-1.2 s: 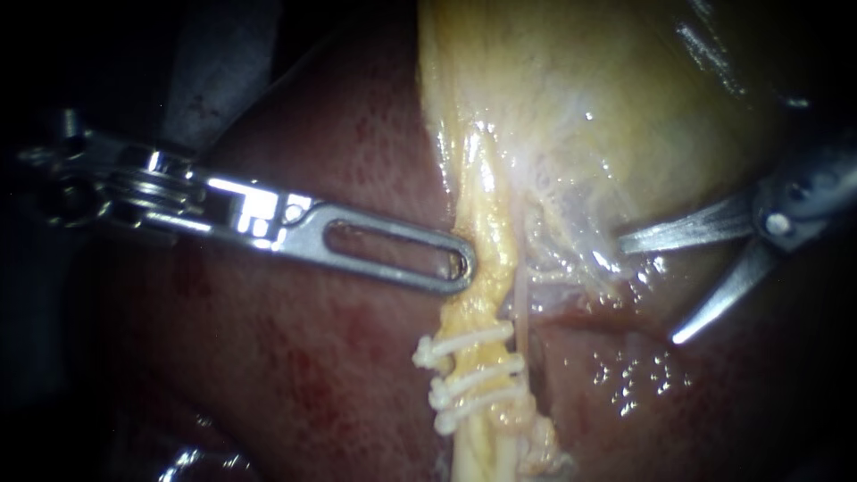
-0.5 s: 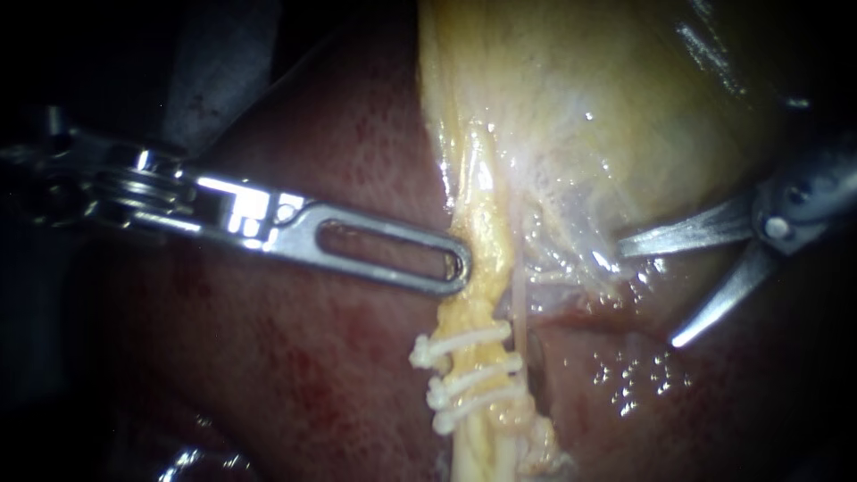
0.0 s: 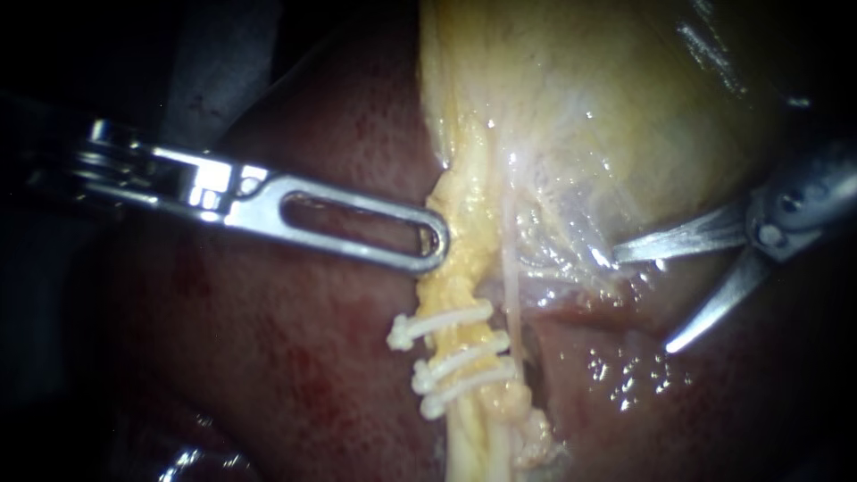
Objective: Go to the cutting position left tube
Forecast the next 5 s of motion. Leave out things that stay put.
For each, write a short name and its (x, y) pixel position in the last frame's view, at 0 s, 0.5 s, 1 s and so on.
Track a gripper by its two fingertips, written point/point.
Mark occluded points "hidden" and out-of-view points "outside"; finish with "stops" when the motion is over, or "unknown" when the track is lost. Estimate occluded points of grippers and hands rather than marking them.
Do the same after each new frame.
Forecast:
right gripper: (611, 254)/(667, 349) (607, 257)/(662, 352) (590, 244)/(632, 343) (558, 257)/(591, 354) (523, 273)/(548, 367) (493, 279)/(506, 365) (472, 299)/(472, 379) (470, 302)/(449, 383) (465, 309)/(427, 389) (462, 314)/(416, 390) (460, 315)/(413, 392)

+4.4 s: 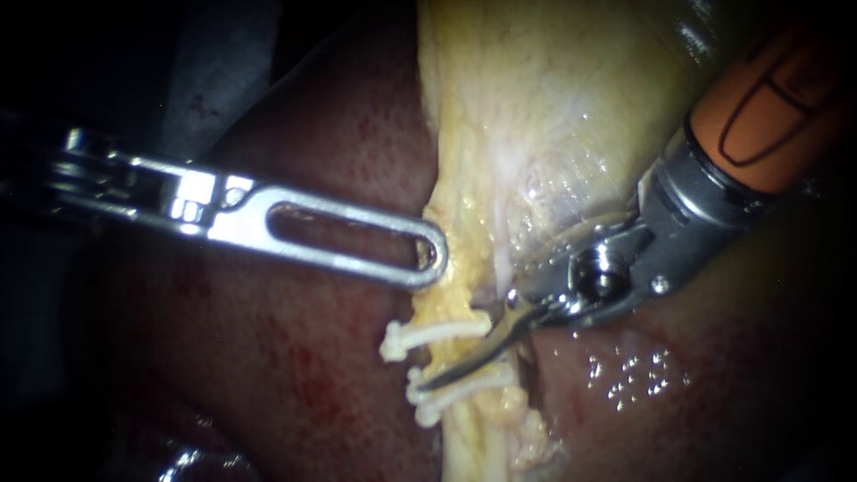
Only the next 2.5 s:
right gripper: (462, 313)/(416, 390) (460, 314)/(414, 391) (459, 316)/(411, 393) (445, 334)/(410, 389) (423, 366)/(410, 383) (419, 372)/(410, 383)

